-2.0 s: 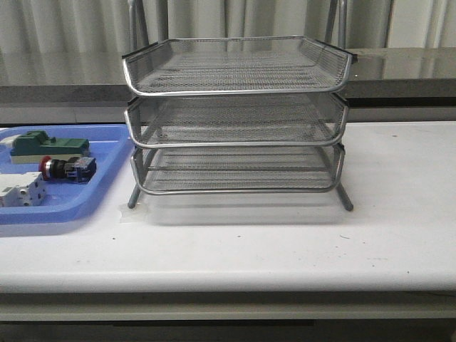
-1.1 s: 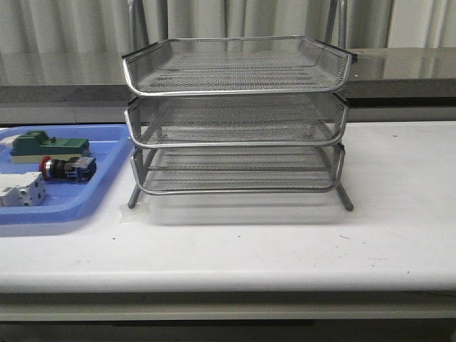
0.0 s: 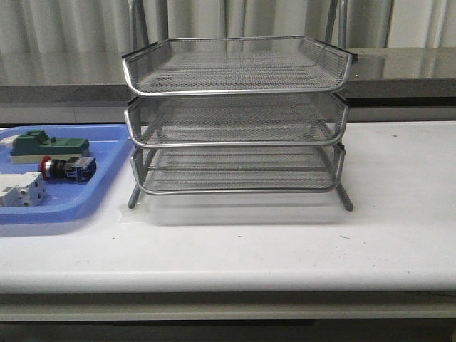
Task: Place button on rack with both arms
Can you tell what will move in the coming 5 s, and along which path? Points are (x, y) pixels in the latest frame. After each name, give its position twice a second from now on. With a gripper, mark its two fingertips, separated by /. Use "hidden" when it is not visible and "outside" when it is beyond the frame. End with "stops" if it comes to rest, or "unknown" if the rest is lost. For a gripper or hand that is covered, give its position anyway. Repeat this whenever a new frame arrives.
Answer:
silver mesh rack tray: (237, 120) (237, 120) (237, 120) (237, 120) (237, 120) (237, 120) (237, 127) (238, 138) (239, 150) stops
robot's right gripper: outside outside (436, 53)/outside (363, 101)/(389, 125) (329, 123)/(352, 143) (329, 133)/(340, 142) (327, 137)/(334, 142) (361, 163)/(368, 169) (374, 175)/(387, 186) (385, 113)/(428, 140) outside

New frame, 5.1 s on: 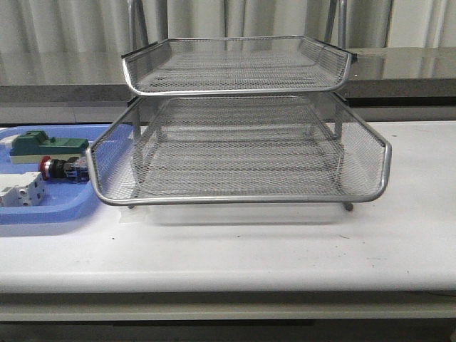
robot's left gripper: outside outside outside outside outside outside outside outside outside (12, 69)/(33, 88) (53, 126)/(63, 145)

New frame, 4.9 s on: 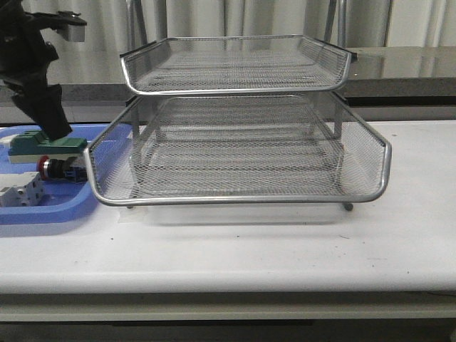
red-capped push button: (68, 169) (68, 169) (66, 170) (62, 160) (59, 138) (52, 64) (52, 22) (142, 54) (203, 104) (226, 142) (228, 150)
robot's left gripper: (47, 117)/(58, 135) (65, 145)/(72, 165) (72, 171)/(80, 190) (78, 175)/(82, 185) (74, 142)/(77, 151) (60, 59)/(67, 67) (48, 13)/(55, 22) (160, 44)/(165, 55) (247, 109)/(255, 125) (251, 139)/(261, 162) (248, 93)/(270, 110)

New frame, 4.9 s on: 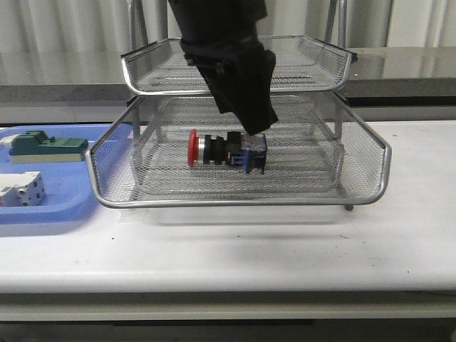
robot's left gripper: (256, 106)/(276, 126) (155, 18)/(180, 25) outside outside outside outside outside stops
robot's right gripper: outside outside outside outside outside outside outside outside (427, 117)/(427, 117) (296, 223)/(296, 223) (260, 237)/(260, 237)

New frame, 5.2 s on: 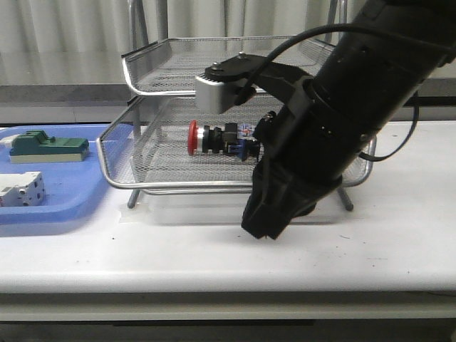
red-capped push button: (224, 140) (226, 127) (227, 120) stops
silver mesh rack tray: (237, 140) (237, 129) (237, 122) stops
robot's right gripper: (250, 230)/(250, 230) (265, 176)/(265, 176) (290, 149)/(290, 149) outside outside outside outside outside outside stops

